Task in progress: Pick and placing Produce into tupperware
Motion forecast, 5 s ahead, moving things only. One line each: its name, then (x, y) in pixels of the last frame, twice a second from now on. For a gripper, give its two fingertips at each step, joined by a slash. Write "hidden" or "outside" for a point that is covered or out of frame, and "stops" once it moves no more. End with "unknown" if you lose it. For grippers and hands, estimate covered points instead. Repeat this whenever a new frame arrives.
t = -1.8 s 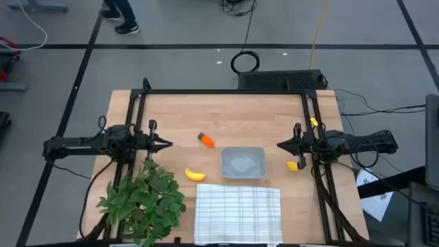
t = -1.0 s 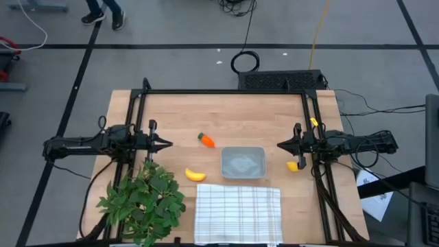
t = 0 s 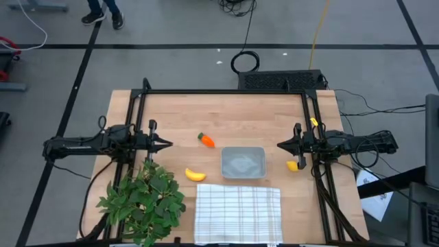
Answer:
robot's left gripper: (173, 144)/(173, 145) (173, 144)/(173, 145) (173, 144)/(173, 145) (173, 144)/(173, 145) (173, 144)/(173, 145) (172, 142)/(172, 143) (172, 139)/(172, 140) (181, 136)/(181, 137) (190, 144)/(190, 145) (197, 146)/(197, 147) (198, 148)/(198, 149)

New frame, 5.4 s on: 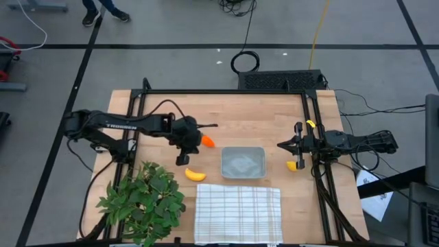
yellow toy banana: (195, 176) (195, 176) (195, 176) (195, 176) (195, 176) (195, 176) (195, 176) (195, 176) (195, 175) (195, 173) (195, 166)
robot's left gripper: (199, 152)/(198, 154) (198, 162)/(197, 163) (198, 169)/(198, 170) (196, 174)/(196, 175) (196, 174)/(195, 178) (198, 169)/(194, 183) (198, 169)/(194, 183) (196, 172)/(192, 185) (197, 172)/(193, 184) (196, 174)/(194, 181) (196, 171)/(194, 178)

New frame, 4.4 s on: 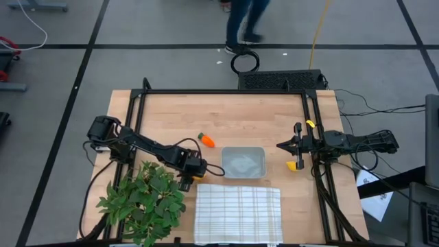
yellow toy banana: (195, 175) (195, 167) (194, 160) (193, 151) (195, 146) (199, 147) (210, 148) (222, 151) (236, 155) (242, 159) (242, 163)
robot's left gripper: (196, 173)/(194, 181) (197, 173)/(195, 179) (194, 163)/(192, 170) (194, 148)/(193, 155) (195, 145)/(194, 152) (200, 147)/(199, 154) (210, 143)/(209, 150) (222, 151)/(220, 158) (239, 154)/(237, 161) (247, 161)/(245, 168) (243, 164)/(241, 171)

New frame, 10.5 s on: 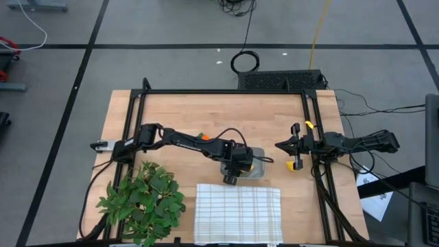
robot's left gripper: (244, 165)/(241, 172) (245, 166)/(243, 175) (246, 164)/(243, 173) (245, 156)/(243, 161) (232, 149)/(232, 149) (221, 127)/(221, 127) (209, 121)/(209, 121) (206, 127)/(206, 127) (195, 128)/(195, 128) (183, 129)/(183, 129) (183, 133)/(183, 134)

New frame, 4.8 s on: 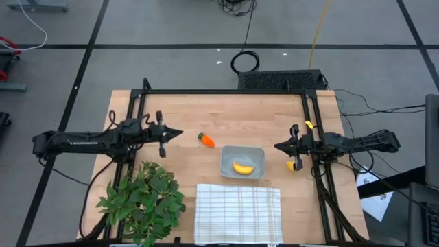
robot's right gripper: (274, 147)/(274, 147) (275, 145)/(275, 145) (275, 144)/(275, 144) (278, 143)/(278, 143) (285, 151)/(285, 151) (294, 160)/(294, 160) (295, 165)/(295, 165) (293, 166)/(295, 162) (292, 170)/(296, 162) (292, 170)/(297, 161) (295, 169)/(299, 160)

